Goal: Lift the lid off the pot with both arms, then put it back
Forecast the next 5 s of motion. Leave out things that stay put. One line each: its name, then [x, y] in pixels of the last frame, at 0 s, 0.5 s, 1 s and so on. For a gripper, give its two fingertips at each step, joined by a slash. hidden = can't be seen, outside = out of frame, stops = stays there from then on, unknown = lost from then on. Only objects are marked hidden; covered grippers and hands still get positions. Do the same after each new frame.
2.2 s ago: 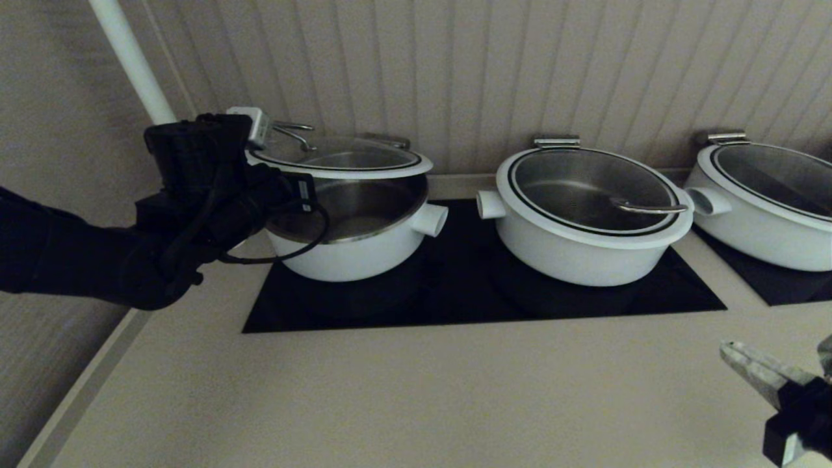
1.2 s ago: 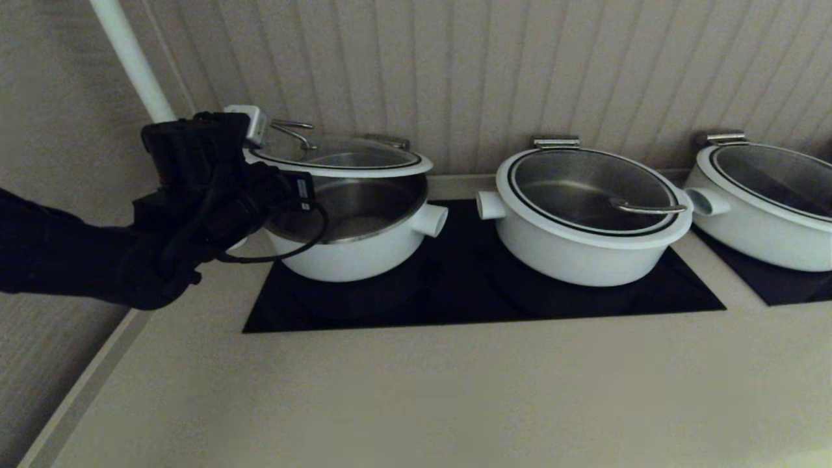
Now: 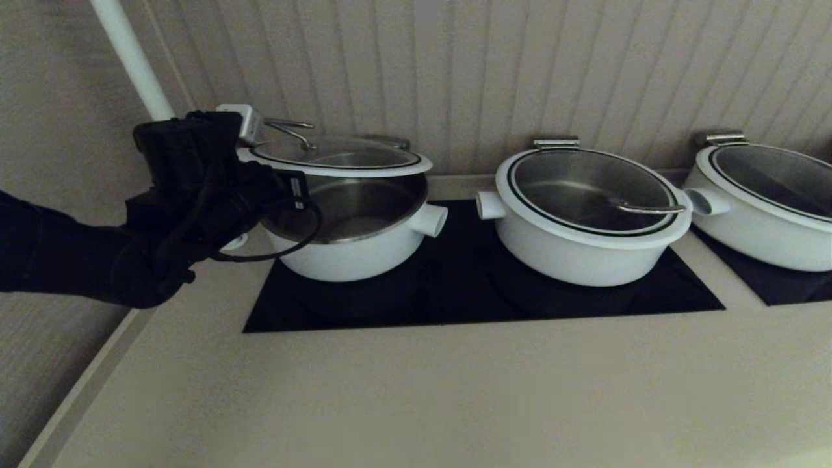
glass pot lid with white rim: [337, 156] [337, 156] [335, 152] [335, 145] [335, 137] [335, 129] [336, 124] [336, 120] [337, 115] [338, 107] [340, 98]
robot's left gripper: [301, 169]/[302, 169] [300, 169]/[301, 169] [299, 161]/[301, 161] [299, 150]/[301, 150] [297, 133]/[299, 132] [297, 120]/[299, 120] [294, 112]/[296, 112] [290, 94]/[292, 94] [295, 95]/[297, 95] [298, 89]/[300, 89] [299, 72]/[301, 72]

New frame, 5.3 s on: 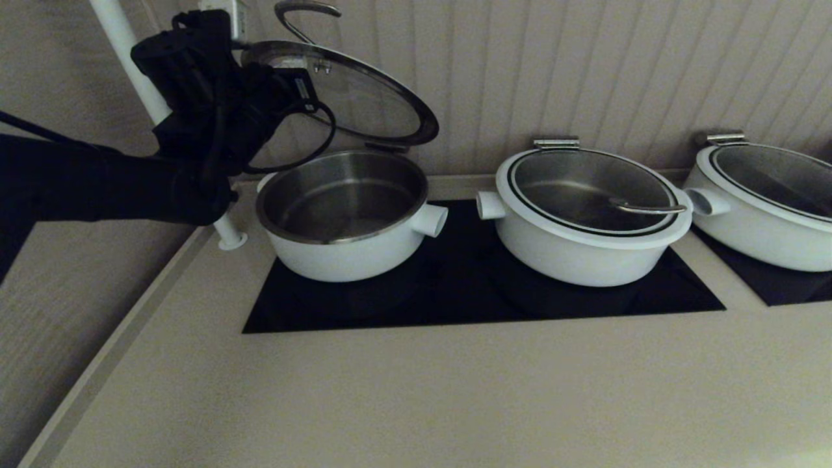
robot's left gripper: [301, 63]/[302, 63] [308, 64]/[310, 63] [314, 61]/[316, 60] [319, 61]/[321, 61] [320, 57]/[322, 57] [316, 51]/[318, 50] [315, 75]/[317, 74] [310, 90]/[312, 90] [294, 88]/[296, 88] [274, 80]/[276, 80] [268, 38]/[271, 38]

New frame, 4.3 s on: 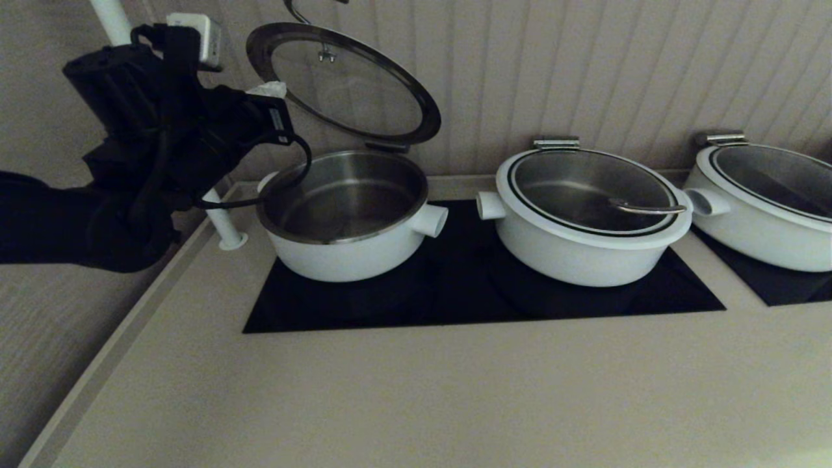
glass pot lid with white rim: [343, 83] [343, 83] [343, 83] [343, 83] [343, 84] [343, 85] [343, 86] [341, 90] [340, 98] [337, 115] [335, 124]
robot's left gripper: [282, 90]/[284, 90] [271, 64]/[273, 64] [268, 10]/[271, 10] outside [288, 11]/[291, 11] [290, 19]/[292, 19] [291, 31]/[293, 31] [290, 44]/[292, 44] [288, 49]/[290, 49] [284, 63]/[286, 64] [281, 74]/[283, 74]

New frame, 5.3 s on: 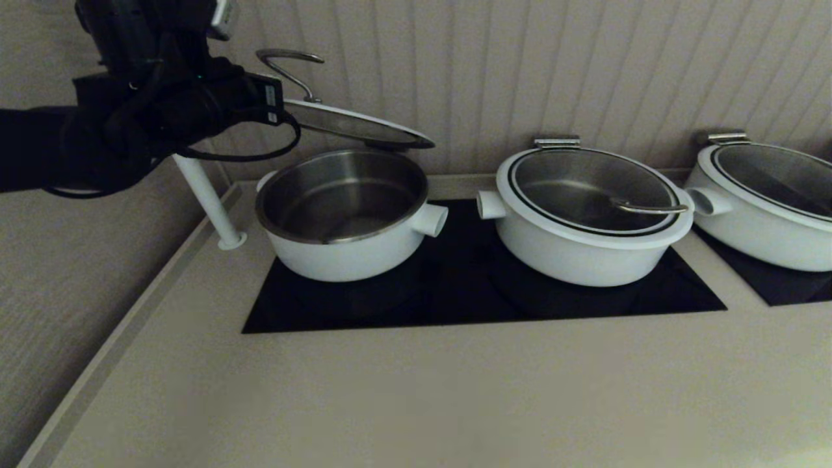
glass pot lid with white rim: [335, 124] [335, 129] [335, 134] [335, 141] [335, 147] [335, 152] [335, 156] [335, 165] stops
robot's left gripper: [277, 84]/[279, 84] [269, 99]/[271, 100] [269, 108]/[271, 108] [270, 120]/[272, 121] [269, 135]/[271, 136] [269, 143]/[271, 144] [269, 154]/[271, 155] [271, 172]/[273, 172] [271, 175]/[273, 176] [272, 176]/[274, 177] [273, 183]/[275, 183]

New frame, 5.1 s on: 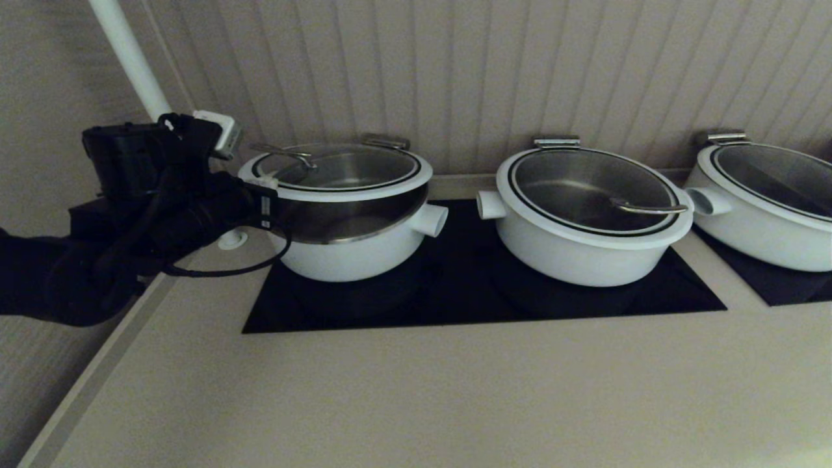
glass pot lid with white rim: [335, 172] [335, 173] [336, 175] [337, 177] [337, 177] [338, 181] [338, 185] [339, 187] [339, 189] stops
robot's left gripper: [273, 183]/[275, 184] [274, 187]/[276, 187] [274, 189]/[276, 190] [272, 199]/[274, 200] [273, 191]/[275, 192] [276, 202]/[278, 202] [276, 214]/[278, 214] [278, 217]/[280, 217] [280, 221]/[282, 221] [282, 227]/[284, 227] [282, 234]/[284, 234]

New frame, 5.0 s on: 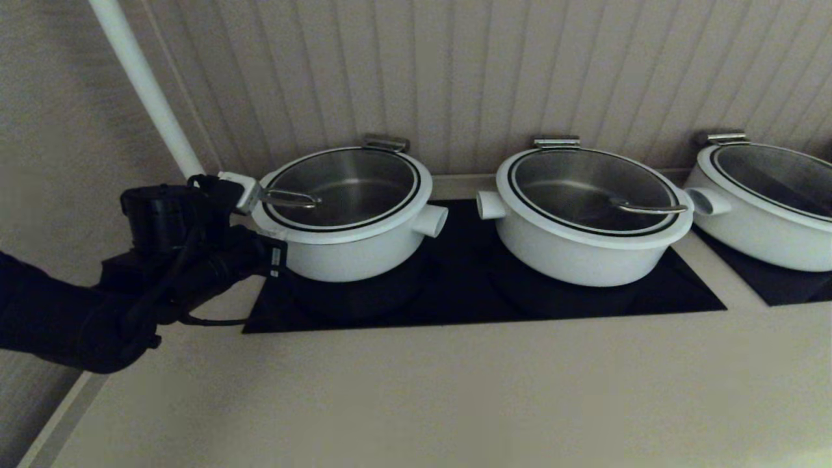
robot's left gripper: [282, 234]/[284, 234] [281, 237]/[283, 238] [280, 243]/[282, 244] [278, 234]/[280, 234] [281, 233]/[283, 233] [284, 239]/[286, 239] [280, 234]/[282, 235] [263, 247]/[265, 247] [238, 280]/[240, 281] [204, 303]/[206, 304] [180, 336]/[182, 336]

